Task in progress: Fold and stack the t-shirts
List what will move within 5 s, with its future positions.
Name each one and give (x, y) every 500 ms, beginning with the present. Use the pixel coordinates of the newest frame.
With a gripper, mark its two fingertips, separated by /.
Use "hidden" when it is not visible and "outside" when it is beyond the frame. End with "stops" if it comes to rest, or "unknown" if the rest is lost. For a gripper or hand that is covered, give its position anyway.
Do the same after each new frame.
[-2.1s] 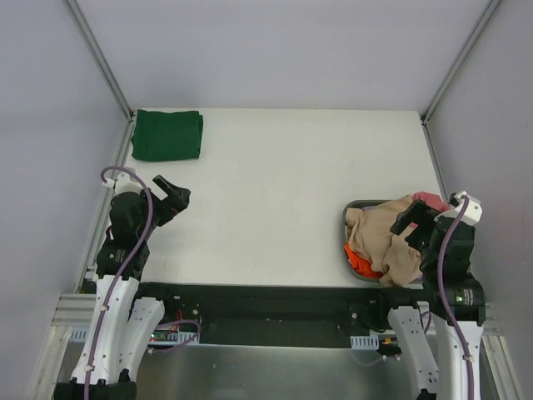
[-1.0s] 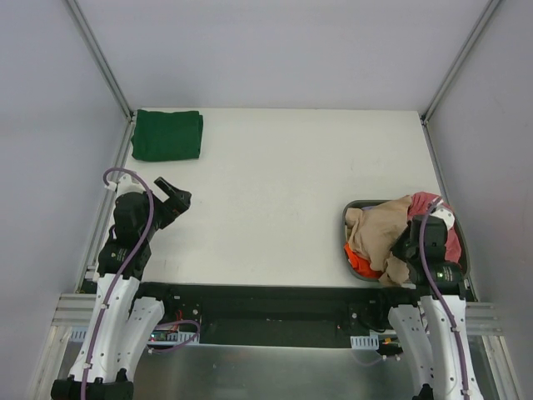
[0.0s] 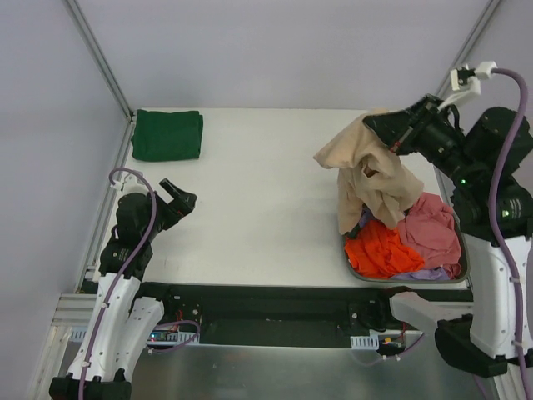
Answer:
tan t-shirt: (371, 169) (286, 166) (256, 191) (259, 209) (259, 209) (259, 209) (259, 208) (259, 208) (259, 208) (260, 207) (265, 197)
robot's left gripper: (172, 210)/(194, 195) (172, 210)/(194, 195) (167, 213)/(189, 196) (171, 239)/(192, 219) (175, 252)/(188, 240) (183, 241)/(183, 241) (181, 239)/(181, 238) (182, 238)/(183, 237) (182, 238)/(183, 238) (182, 235)/(182, 235) (173, 189)/(173, 189)
robot's right gripper: (367, 117)/(367, 117) (293, 76)/(293, 76) (310, 170)/(339, 172) (318, 201)/(346, 201) (312, 227)/(338, 222) (291, 268)/(311, 252) (276, 255)/(294, 248) (276, 252)/(288, 247) (284, 248)/(289, 247) (301, 241)/(301, 241) (339, 200)/(339, 200)

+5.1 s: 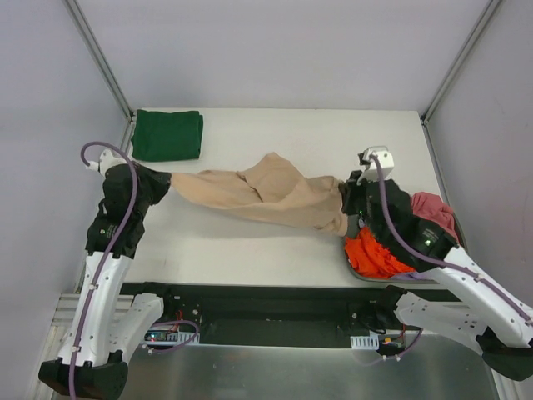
tan t-shirt: (266, 195) (273, 192) (273, 193) (252, 207) (246, 240) (246, 238) (246, 237) (246, 231) (246, 223) (246, 218) (247, 215)
robot's left gripper: (167, 173)/(168, 173) (107, 118)/(108, 118) (58, 115)/(59, 115) (150, 98)/(152, 96) (170, 157)/(195, 147) (165, 183)/(191, 169) (179, 204)/(203, 191) (186, 193)/(209, 180) (189, 187)/(212, 174) (194, 177)/(216, 165) (193, 181)/(216, 169)
robot's right gripper: (343, 184)/(343, 184) (439, 96)/(439, 96) (472, 95)/(472, 95) (343, 72)/(343, 72) (299, 148)/(323, 139) (290, 160)/(317, 155) (288, 192)/(312, 191) (298, 174)/(321, 181) (301, 170)/(323, 178) (304, 163)/(327, 169) (303, 171)/(327, 169)

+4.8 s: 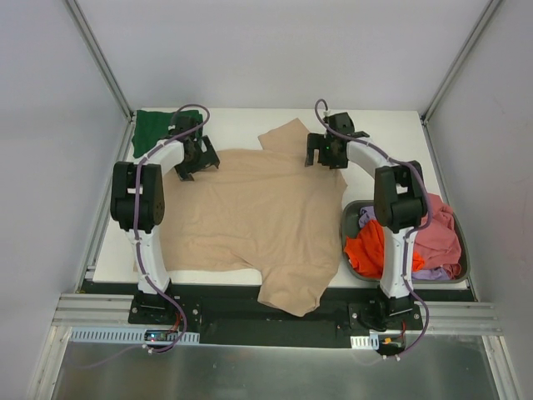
tan t-shirt: (247, 215) (247, 215) (247, 213) (249, 210) (251, 207) (252, 205) (252, 205) (252, 205) (252, 209) (249, 223) (248, 228)
robot's left gripper: (194, 178)/(217, 166) (183, 207)/(207, 193) (175, 231)/(199, 216) (173, 223)/(196, 207) (146, 271)/(160, 246) (153, 258)/(161, 246) (159, 247)/(159, 247) (160, 246)/(160, 246) (155, 242)/(155, 242) (147, 256)/(147, 255) (144, 265)/(144, 264)
robot's right gripper: (307, 164)/(330, 166) (288, 200)/(313, 194) (293, 209)/(317, 205) (292, 201)/(316, 197) (284, 219)/(308, 209) (274, 268)/(291, 247) (287, 307)/(295, 286) (291, 294)/(294, 288) (291, 293)/(291, 293) (289, 317)/(289, 317) (291, 319)/(291, 319)

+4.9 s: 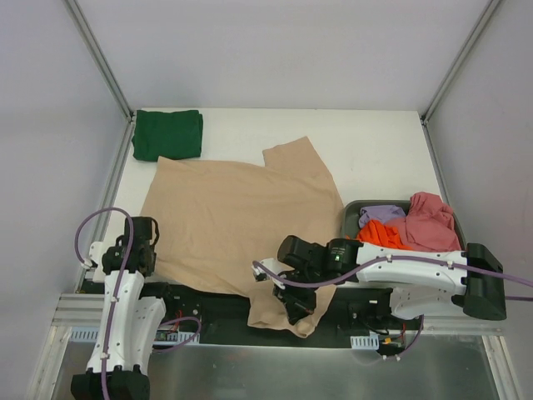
tan t-shirt: (248, 230) (248, 224) (248, 217) (246, 212) stops
robot's left gripper: (145, 264)/(145, 263) (153, 252)/(153, 251) (155, 233)/(155, 232) (157, 224)/(157, 223) (162, 213)/(162, 213) (155, 218)/(174, 197) (148, 204)/(167, 181) (168, 212)/(189, 193) (171, 200)/(191, 182) (162, 202)/(184, 183) (167, 205)/(189, 189)
robot's right gripper: (291, 322)/(291, 322) (293, 280)/(293, 280) (303, 237)/(303, 237) (300, 208)/(300, 208) (305, 205)/(305, 205) (305, 197)/(312, 193) (304, 206)/(329, 196) (279, 214)/(301, 207) (281, 198)/(304, 191) (287, 205)/(310, 196) (285, 245)/(308, 235)

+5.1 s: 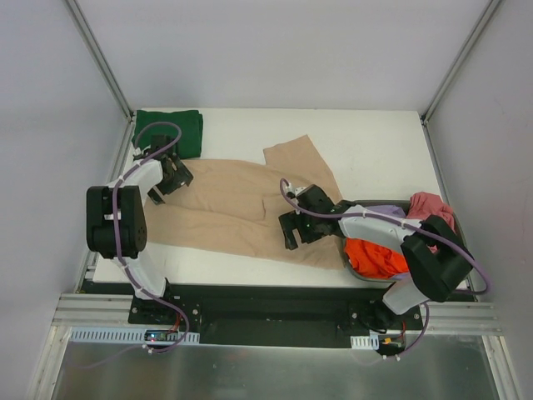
tan t-shirt: (246, 209) (246, 209) (245, 210) (241, 215) (236, 222) (234, 228) stops
robot's left gripper: (164, 200)/(186, 184) (148, 191)/(171, 174) (167, 222)/(190, 205) (158, 249)/(178, 228) (154, 261)/(173, 238) (150, 266)/(169, 243) (139, 225)/(158, 199) (137, 189)/(157, 171) (134, 175)/(148, 163) (137, 183)/(148, 175) (144, 190)/(145, 190)
robot's right gripper: (287, 245)/(310, 236) (294, 242)/(318, 234) (275, 240)/(299, 231) (273, 255)/(295, 243) (278, 264)/(300, 251) (275, 271)/(297, 258) (277, 220)/(302, 211) (281, 163)/(306, 159) (282, 151)/(304, 149) (279, 143)/(300, 141) (280, 142)/(301, 141)

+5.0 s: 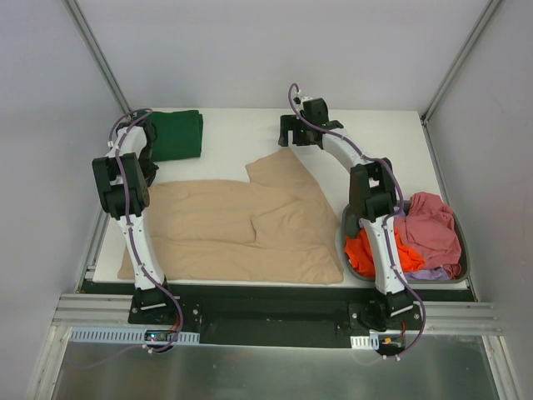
tan t-shirt: (234, 228) (234, 228) (234, 228) (234, 228) (234, 228) (235, 233) (235, 238) (236, 242) stops
robot's left gripper: (144, 190)/(144, 190) (145, 190)/(146, 190) (146, 190)/(147, 190) (146, 189)/(147, 189) (145, 185)/(145, 185) (144, 200)/(145, 199) (141, 214)/(141, 214) (135, 221)/(136, 220) (136, 229)/(136, 228) (123, 254)/(135, 228) (139, 248)/(155, 221)
robot's right gripper: (280, 142)/(301, 141) (278, 136)/(299, 138) (276, 138)/(294, 144) (279, 152)/(281, 153) (282, 157)/(282, 157) (287, 176)/(287, 176) (299, 193)/(299, 193) (304, 208)/(304, 208) (307, 222)/(307, 222) (308, 237)/(316, 236) (292, 243)/(312, 234)

